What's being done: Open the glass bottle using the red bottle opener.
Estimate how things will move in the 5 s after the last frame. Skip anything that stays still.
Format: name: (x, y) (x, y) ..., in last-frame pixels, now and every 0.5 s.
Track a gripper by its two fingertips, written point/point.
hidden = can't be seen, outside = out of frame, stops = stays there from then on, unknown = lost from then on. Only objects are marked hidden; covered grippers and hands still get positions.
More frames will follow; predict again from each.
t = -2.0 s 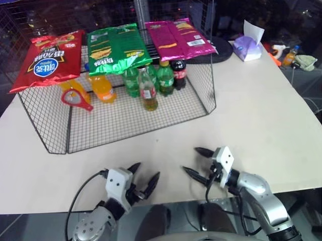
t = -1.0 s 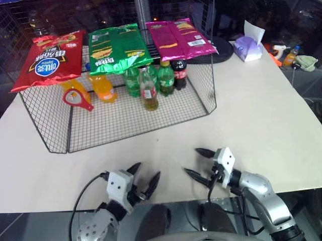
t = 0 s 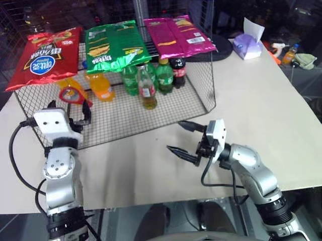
red bottle opener: (74, 97) (75, 95) (74, 94) (78, 93) (108, 102) (154, 128) (160, 133) (164, 132) (182, 110) (180, 107) (180, 107)
left gripper: (54, 100)/(85, 99) (62, 93)/(77, 91) (68, 94)/(73, 93) (72, 93)/(76, 91) (103, 102)/(106, 100) (150, 127)/(153, 126) (157, 131)/(160, 131) (161, 128)/(165, 128) (125, 96)/(144, 104) (131, 76)/(152, 85) (139, 80)/(159, 86)
right gripper: (178, 122)/(167, 146) (178, 120)/(165, 143) (176, 113)/(164, 137) (177, 114)/(165, 139) (176, 116)/(165, 138) (173, 125)/(163, 142) (173, 136)/(167, 147) (174, 139)/(169, 146) (187, 120)/(183, 124) (185, 117)/(181, 121) (185, 117)/(181, 122)

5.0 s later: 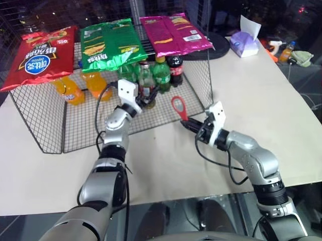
red bottle opener: (180, 107) (182, 103) (189, 95) (189, 93) (188, 93) (187, 94) (185, 96) (174, 100) (160, 105) (157, 105) (156, 106)
glass bottle: (146, 87) (147, 99) (150, 117) (148, 127) (150, 126) (150, 126) (152, 127) stops
red metal bottle cap: (143, 63) (143, 76) (146, 96) (141, 107) (144, 106) (144, 106) (145, 107) stops
left gripper: (139, 80)/(159, 86) (139, 92)/(159, 98) (143, 110)/(164, 116) (141, 116)/(169, 126) (140, 109)/(167, 122) (140, 107)/(167, 119) (141, 108)/(159, 115) (141, 108)/(155, 112) stops
right gripper: (185, 117)/(181, 122) (187, 114)/(183, 117) (193, 105)/(189, 108) (193, 103)/(188, 107) (192, 104)/(187, 107) (192, 105)/(187, 108) (190, 106)/(186, 109) (181, 109)/(177, 113) (169, 104)/(168, 109) (168, 101)/(168, 109) (166, 102)/(166, 110)

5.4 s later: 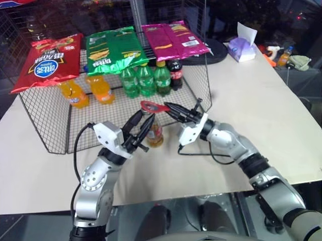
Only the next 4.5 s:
red bottle opener: (154, 107) (154, 105) (152, 102) (152, 98) (154, 86) (156, 77) (159, 78) (166, 87) (176, 124) (184, 142)
red metal bottle cap: (147, 108) (147, 107) (147, 105) (147, 104) (145, 108) (147, 154) (146, 197) stops
left gripper: (142, 109)/(154, 113) (142, 109)/(154, 113) (142, 108)/(155, 112) (142, 108)/(156, 112) (142, 109)/(158, 114) (140, 113)/(162, 120) (138, 117)/(163, 124) (139, 122)/(161, 131) (137, 127)/(153, 139) (117, 143)/(135, 152)
right gripper: (164, 102)/(165, 110) (163, 97)/(166, 106) (161, 92)/(166, 101) (162, 88)/(166, 98) (165, 79)/(168, 90) (168, 72)/(169, 83) (170, 75)/(170, 85) (175, 87)/(175, 94) (183, 129)/(181, 134) (197, 143)/(189, 157)

